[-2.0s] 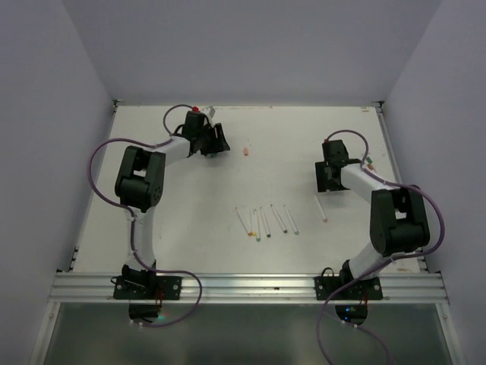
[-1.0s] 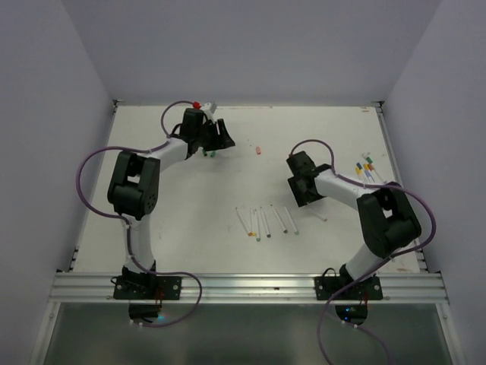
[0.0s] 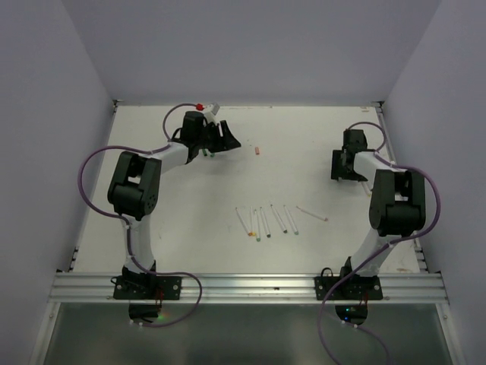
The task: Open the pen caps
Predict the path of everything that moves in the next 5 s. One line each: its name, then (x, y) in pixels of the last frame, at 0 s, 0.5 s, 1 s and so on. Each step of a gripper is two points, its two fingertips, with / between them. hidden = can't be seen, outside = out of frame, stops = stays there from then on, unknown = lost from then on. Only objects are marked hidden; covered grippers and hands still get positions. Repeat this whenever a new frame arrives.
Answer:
robot's right gripper: (339, 178)/(357, 179) (345, 177)/(363, 180) (345, 178)/(363, 181) (348, 179)/(367, 182) (351, 177)/(370, 180) (351, 179)/(369, 183) (354, 174)/(373, 178) (366, 160)/(386, 166) (376, 165)/(395, 173) (382, 166)/(401, 176) (376, 163)/(393, 173)

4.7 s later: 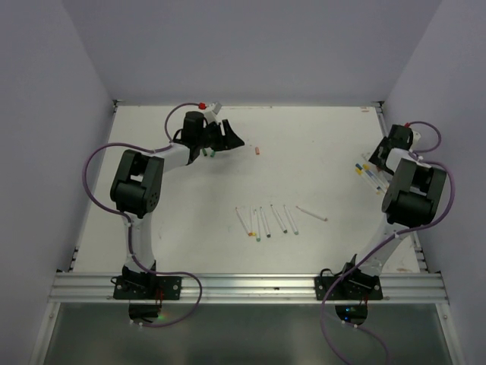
white pen with yellow end: (368, 181) (368, 181) (368, 181) (366, 181) (362, 182) (358, 183) (357, 183) (357, 183) (357, 183) (352, 180) (331, 173)
white pen with light blue end: (377, 183) (377, 183) (377, 183) (376, 184) (371, 185) (366, 187) stops
white pen with brown cap: (385, 179) (385, 179) (385, 179) (383, 180) (378, 182) (373, 184) stops
white pen with green cap: (385, 170) (385, 170) (385, 170) (383, 170) (379, 172) (374, 174) (373, 174) hidden hidden (373, 174) (373, 174)
robot's left gripper: (234, 144)/(244, 143) (234, 144)/(244, 143) (234, 144)/(244, 143) (234, 144)/(244, 143) (235, 144)/(244, 143) (235, 144)/(245, 143) (236, 145)/(245, 144) (237, 145)/(246, 144) (237, 145)/(246, 144) (237, 145)/(246, 144) (243, 149)/(248, 147)
robot's right gripper: (379, 164)/(396, 173) (384, 159)/(400, 172) (390, 163)/(406, 175) (389, 170)/(406, 180) (381, 175)/(400, 183) (384, 172)/(404, 180) (360, 170)/(372, 173) (352, 187)/(364, 188) (351, 194)/(360, 194) (355, 191)/(356, 191) (318, 170)/(318, 170)

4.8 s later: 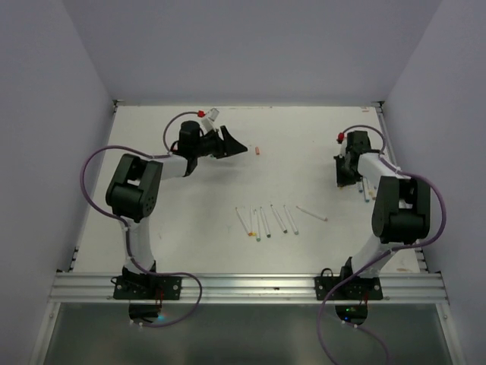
white pen with yellow end: (341, 174) (312, 171) (282, 167) (253, 164) (252, 163) (252, 167) (250, 195) (281, 191) (299, 201) (295, 207) (303, 207)
yellow pen cap: hidden hidden hidden (248, 150) (248, 149) (247, 145) (241, 128) (237, 131) (234, 150) (236, 156) (251, 158)
white pen with grey end: (291, 220) (291, 220) (291, 220) (291, 220) (291, 220) (291, 220) (291, 220) (291, 220) (290, 220) (285, 221) (274, 226)
white pen with dark green end: (279, 218) (279, 218) (279, 218) (279, 218) (279, 218) (279, 218) (279, 218) (279, 218) (279, 218) (277, 219) (268, 223)
robot's left gripper: (239, 150)/(247, 149) (246, 150)/(247, 144) (245, 140)/(247, 141) (249, 144)/(251, 144) (251, 143)/(251, 143) (253, 141)/(253, 141) (245, 127)/(245, 127) (235, 121)/(235, 121) (236, 150)/(237, 150) (233, 155)/(238, 154) (231, 153)/(242, 151)
robot's right gripper: (340, 184)/(340, 184) (274, 170)/(274, 170) (261, 172)/(261, 172) (256, 173)/(256, 173) (244, 177)/(263, 169) (249, 165)/(249, 165) (245, 192)/(246, 191) (273, 194)/(275, 193) (297, 207)/(299, 206) (284, 215)/(302, 210) (288, 173)/(313, 170)

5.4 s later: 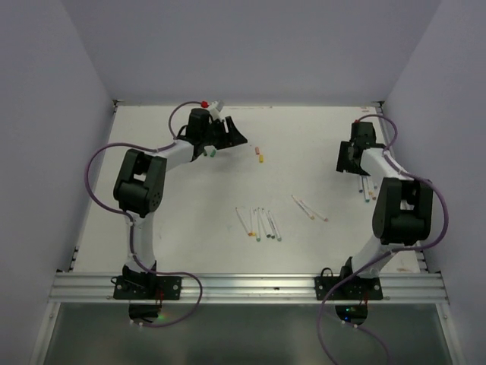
white pen with dark blue end: (360, 178) (360, 178) (357, 177) (344, 173) (294, 169) (270, 169) (265, 170) (265, 169) (268, 174) (275, 191) (286, 201)
dark blue pen cap: hidden hidden hidden hidden (275, 154) (265, 156) (261, 156) (262, 155) (260, 143) (251, 131) (240, 144)
robot's left gripper: (236, 143)/(246, 141) (239, 144)/(248, 142) (239, 142)/(249, 140) (244, 146)/(251, 144) (253, 151)/(258, 149) (261, 153)/(265, 152) (263, 152)/(266, 151) (265, 152)/(265, 151) (264, 147)/(264, 146) (235, 102)/(235, 102) (242, 139)/(243, 139)
robot's right gripper: (343, 170)/(359, 173) (349, 176)/(362, 178) (350, 178)/(360, 180) (351, 174)/(351, 174) (285, 169)/(285, 169) (268, 171)/(268, 171) (265, 170)/(265, 170) (259, 170)/(267, 167) (258, 169)/(260, 169) (272, 202)/(274, 201) (284, 203)/(286, 203)

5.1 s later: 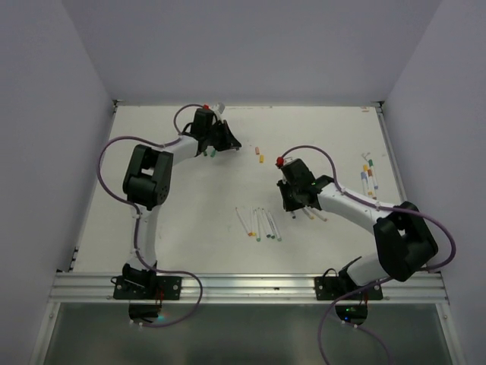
dark blue pen cap: (237, 148) (236, 150) (243, 149) (254, 146) stops
white pen with light blue end: (365, 187) (365, 187) (365, 187) (366, 187) (370, 188) (371, 188) (374, 188) (372, 188) (364, 188) (351, 188) (342, 188)
robot's left gripper: (239, 145)/(240, 145) (236, 148)/(236, 148) (231, 149)/(242, 146) (238, 139)/(248, 136) (240, 140)/(250, 138) (241, 139)/(251, 137) (241, 139)/(251, 137) (242, 140)/(251, 138) stops
robot's right gripper: (285, 206)/(287, 205) (282, 210)/(292, 208) (333, 168)/(349, 169) (346, 179)/(360, 182) (355, 183)/(368, 187) (358, 181)/(371, 185) (359, 182)/(372, 186) (361, 176)/(374, 180) (360, 180)/(370, 183) (347, 179)/(349, 179) (341, 185)/(347, 186)

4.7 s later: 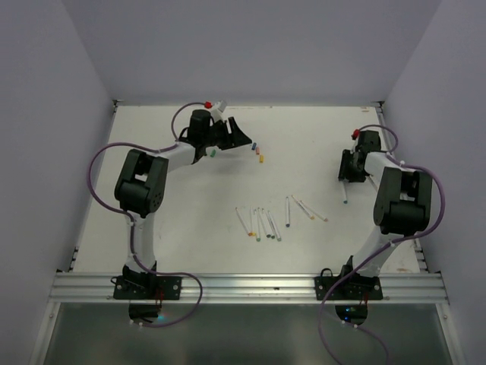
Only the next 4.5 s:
white pen with light blue end: (343, 188) (340, 189) (297, 177) (275, 171) (262, 168) (262, 168) (266, 172) (277, 192) (283, 206) (282, 212)
light blue pen cap: hidden hidden (283, 161) hidden hidden hidden (260, 137) (245, 138) (236, 143) (242, 146)
robot's left gripper: (242, 143)/(251, 141) (244, 144)/(253, 142) (258, 146)/(262, 144) (263, 153)/(267, 151) (264, 152)/(265, 151) (265, 151)/(265, 151) (264, 138)/(264, 138) (234, 121)/(234, 121) (235, 146)/(236, 145) (232, 145)/(240, 143)
robot's right gripper: (340, 179)/(349, 180) (340, 187)/(340, 187) (294, 171)/(294, 171) (266, 164)/(266, 164) (262, 164)/(262, 164) (255, 166)/(257, 166) (258, 164)/(260, 164) (278, 199)/(280, 198) (277, 204)/(278, 204) (268, 196)/(286, 191)

